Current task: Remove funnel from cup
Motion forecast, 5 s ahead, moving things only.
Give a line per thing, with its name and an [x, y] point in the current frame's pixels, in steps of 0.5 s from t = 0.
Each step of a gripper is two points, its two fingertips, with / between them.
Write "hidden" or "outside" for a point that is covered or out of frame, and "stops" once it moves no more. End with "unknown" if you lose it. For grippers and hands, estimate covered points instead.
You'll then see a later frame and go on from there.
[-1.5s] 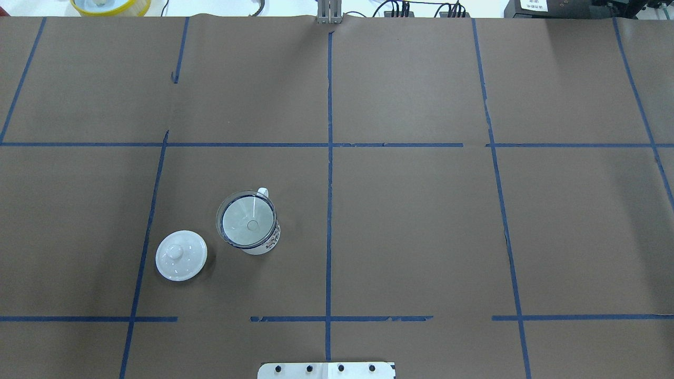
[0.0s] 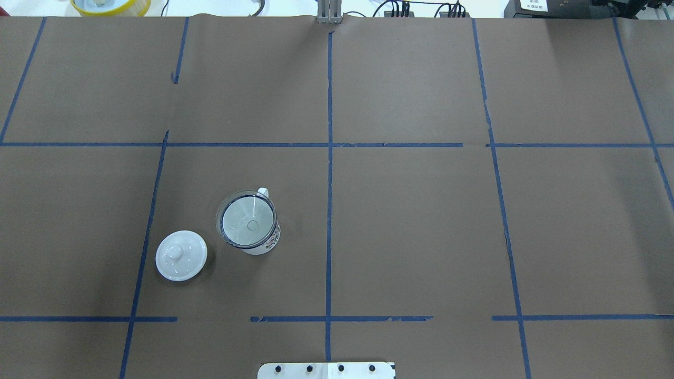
clear funnel: [247, 220] [247, 220] [247, 220] [247, 220] [247, 220] [247, 220] [247, 220] [247, 220] [248, 220] [246, 205] [232, 159]
robot's left gripper: outside outside outside [0, 118]/[46, 94] [131, 145]/[170, 112] [208, 180]/[240, 145] [240, 197]/[270, 166] [251, 212]/[277, 185] [262, 206]/[271, 197] [272, 188]/[273, 187] [252, 132]/[253, 130]

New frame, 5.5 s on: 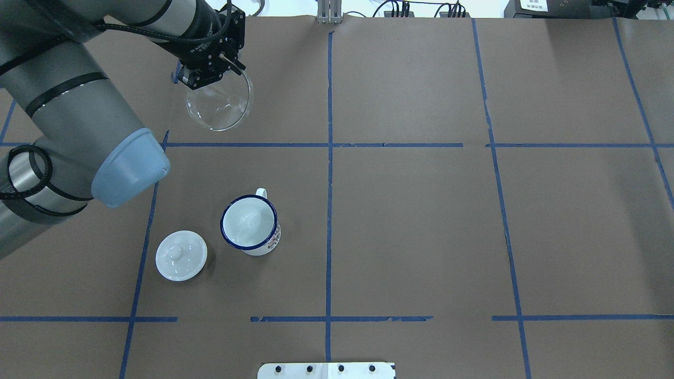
clear funnel: [219, 100] [221, 72] [223, 61] [225, 85] [222, 99] [218, 104] [214, 108] stops
robot's left gripper: [238, 70]/[240, 68] [230, 41]/[230, 39] [223, 37]/[223, 35] [224, 64]/[224, 63] [218, 76]/[218, 75] [218, 86]/[218, 84] [215, 98]/[218, 70] [204, 129]/[214, 96] [178, 163]/[203, 133] [155, 231]/[189, 203] [149, 268]/[185, 240]

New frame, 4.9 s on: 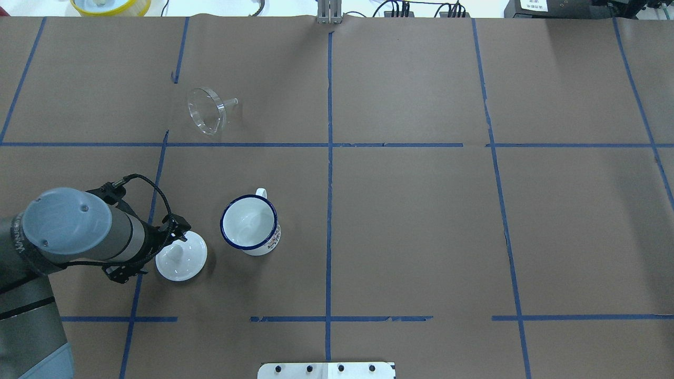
white round lid: [181, 256] [181, 256] [179, 256] [178, 256] [176, 255] [172, 253] [178, 242] [208, 234] [237, 230] [244, 227] [245, 225]
robot's left gripper: [147, 267]/[183, 238] [165, 262]/[199, 235] [168, 261]/[196, 238] [161, 263]/[187, 243] [166, 260]/[179, 250] [165, 259]/[178, 249] [164, 246]/[178, 233] [206, 237]/[221, 224] [228, 232]/[243, 220] [236, 229]/[250, 217] [237, 227]/[251, 216]

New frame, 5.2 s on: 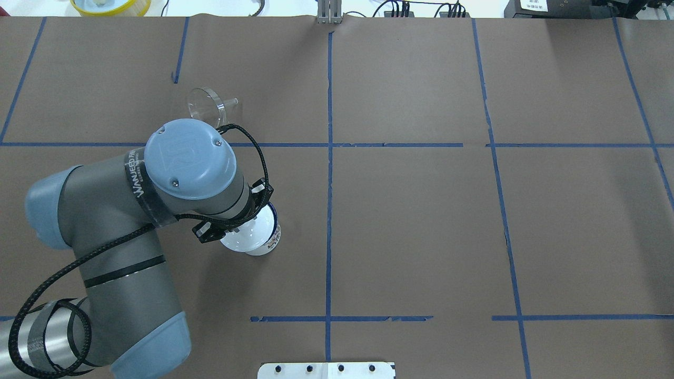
robot's left gripper: [237, 226]/[251, 216] [239, 225]/[254, 215] [240, 225]/[254, 214] [240, 224]/[255, 214] [234, 225]/[258, 210] [218, 218]/[259, 194] [133, 159]/[182, 145] outside/[21, 106] outside outside outside

